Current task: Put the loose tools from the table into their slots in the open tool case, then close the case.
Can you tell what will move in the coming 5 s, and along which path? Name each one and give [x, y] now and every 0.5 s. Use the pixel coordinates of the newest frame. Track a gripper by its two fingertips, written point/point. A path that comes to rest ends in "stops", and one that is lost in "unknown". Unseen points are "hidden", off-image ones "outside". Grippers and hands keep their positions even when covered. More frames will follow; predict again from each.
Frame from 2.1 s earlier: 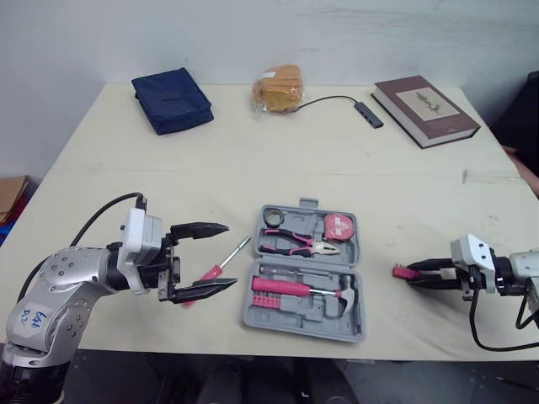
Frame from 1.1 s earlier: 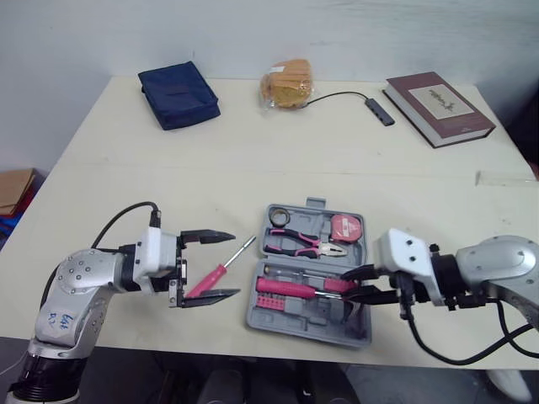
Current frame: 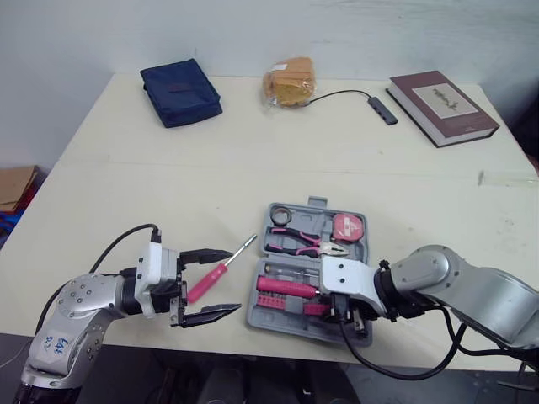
pink-handled screwdriver: [216, 272] [216, 272] [216, 272] [216, 272] [216, 272] [216, 272] [216, 272] [216, 272] [216, 272] [216, 272] [207, 250]
left gripper: [234, 254]/[242, 305] [234, 254]/[242, 305] [235, 255]/[243, 306] [237, 252]/[245, 304] [236, 252]/[244, 303] [221, 245]/[231, 293] [115, 249]/[143, 280] [97, 260]/[129, 285] [176, 257]/[197, 285] [205, 268]/[222, 285] [199, 250]/[205, 263]
right gripper: [315, 297]/[316, 316] [319, 293]/[319, 321] [339, 286]/[341, 332] [324, 307]/[324, 314] [319, 308]/[319, 314] [328, 291]/[328, 296] [457, 232]/[437, 263] [477, 221]/[450, 258] [393, 219]/[380, 269] [368, 242]/[365, 299] [387, 247]/[384, 306]

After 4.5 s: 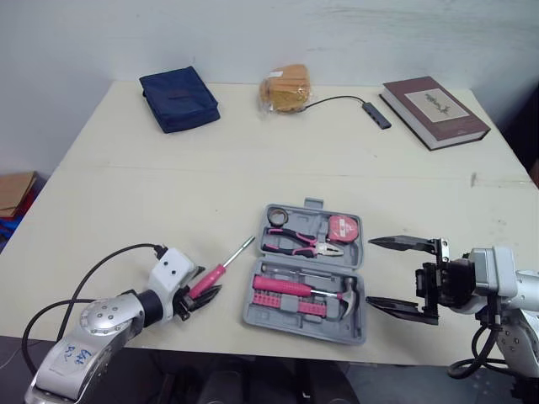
pink-handled screwdriver: [216, 272] [207, 250] [302, 295] [302, 305] [303, 315] [303, 322] [301, 322] [299, 321] [298, 321] [298, 321] [295, 317]
left gripper: [205, 268]/[222, 285] [199, 250]/[205, 263] [286, 286]/[286, 306] [294, 297]/[293, 313] [301, 308]/[299, 320] [302, 311]/[300, 320] [280, 286]/[279, 293] [257, 260]/[258, 265] [241, 241]/[243, 245] [253, 249]/[253, 252] [249, 241]/[254, 246]
right gripper: [368, 242]/[365, 299] [387, 247]/[384, 306] [396, 272]/[397, 334] [396, 274]/[395, 336] [396, 277]/[394, 338] [397, 278]/[393, 336] [399, 272]/[391, 321] [402, 267]/[388, 306] [397, 263]/[383, 291] [368, 264]/[363, 276] [351, 258]/[350, 262]

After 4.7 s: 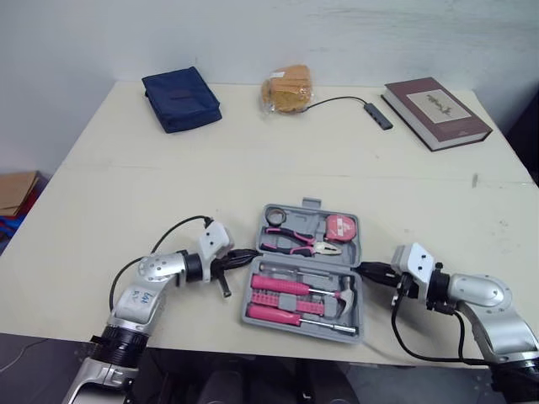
pink screwdriver bit holder: [313, 309] [307, 301] [300, 294] [294, 286] [293, 284] [292, 282] hidden hidden hidden hidden hidden
pink-handled screwdriver: [298, 321] [293, 314] [287, 307] [282, 300] [281, 297] [280, 294] hidden hidden hidden hidden hidden
grey plastic tool case: [308, 274] [301, 267] [294, 260] [286, 252] [286, 251] [286, 249] [287, 255] [289, 262] [291, 269] stops
left gripper: [258, 252]/[258, 255] [243, 234]/[252, 240] [229, 216]/[246, 226] [215, 199]/[241, 211] [229, 206]/[245, 215] [243, 213]/[249, 218] [239, 218]/[244, 227] [230, 222]/[238, 237] [221, 226]/[232, 247] [236, 223]/[242, 236] [251, 219]/[253, 225]
right gripper: [356, 265]/[355, 269] [348, 253]/[347, 257] [340, 240]/[339, 245] [332, 228]/[332, 232] [329, 224]/[329, 228] [326, 220]/[326, 225] [334, 224]/[331, 234] [345, 229]/[339, 248] [356, 235]/[346, 261] [346, 272]/[340, 289] [336, 310]/[334, 318]

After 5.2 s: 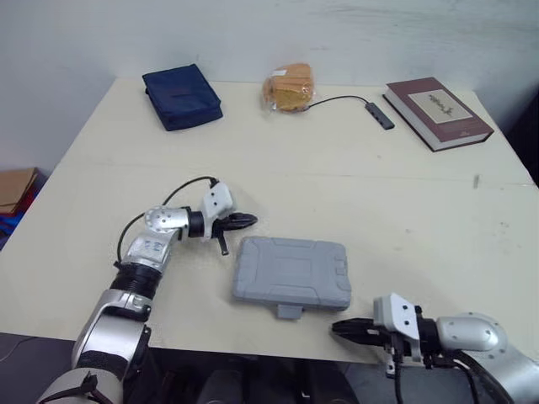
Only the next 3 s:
grey plastic tool case: [292, 274] [291, 258] [301, 250] [301, 250] [299, 250] [291, 249] [284, 249]
left gripper: [257, 217]/[258, 221] [248, 239]/[249, 243] [249, 217]/[249, 221] [312, 224]/[312, 228] [323, 239]/[323, 243] [317, 240]/[317, 244] [312, 242]/[312, 246]
right gripper: [332, 325]/[332, 329] [323, 276]/[323, 280] [353, 260]/[353, 263] [339, 272]/[339, 277] [326, 270]/[326, 274] [313, 270]/[313, 273] [306, 268]/[306, 273]

